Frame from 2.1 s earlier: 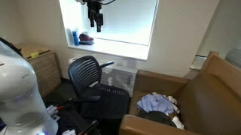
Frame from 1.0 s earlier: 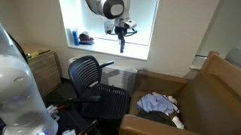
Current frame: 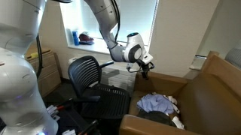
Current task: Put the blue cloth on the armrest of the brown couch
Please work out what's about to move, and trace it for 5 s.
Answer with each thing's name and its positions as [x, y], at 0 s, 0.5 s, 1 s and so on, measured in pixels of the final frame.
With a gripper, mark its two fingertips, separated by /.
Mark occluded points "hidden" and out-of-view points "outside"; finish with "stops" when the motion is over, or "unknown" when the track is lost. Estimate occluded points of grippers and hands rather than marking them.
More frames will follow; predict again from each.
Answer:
gripper: [148, 79]/[148, 71] [148, 90]/[150, 83] [147, 102]/[150, 98] [148, 102]/[152, 98] [145, 110]/[151, 106] [144, 101]/[150, 96] [143, 105]/[149, 100] [146, 105]/[153, 100] [151, 111]/[159, 106] [149, 107]/[157, 102] [146, 105]/[153, 101]

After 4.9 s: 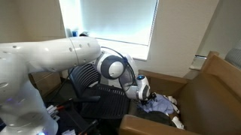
blue cloth: [156, 104] [156, 104] [156, 104] [156, 104] [156, 104] [164, 104] [181, 104] [199, 104] [193, 104] [175, 106] [165, 111]
gripper: [146, 105]/[153, 100] [146, 105]/[153, 100] [150, 109]/[155, 106] [152, 108]/[153, 108] [149, 107]/[149, 107] [165, 89]/[165, 89] [198, 68]/[198, 68] [219, 60]/[219, 60] [217, 65]/[217, 65] [181, 71]/[181, 71] [176, 103]/[176, 103]

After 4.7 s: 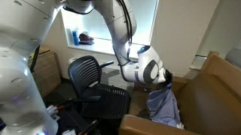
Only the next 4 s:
blue cloth: [164, 108] [167, 113] [167, 117] [174, 123] [179, 127] stops
gripper: [169, 88]/[169, 88] [184, 106]/[184, 105] [179, 115]/[179, 115] [207, 133]/[207, 133] outside outside outside outside outside/[179, 133]

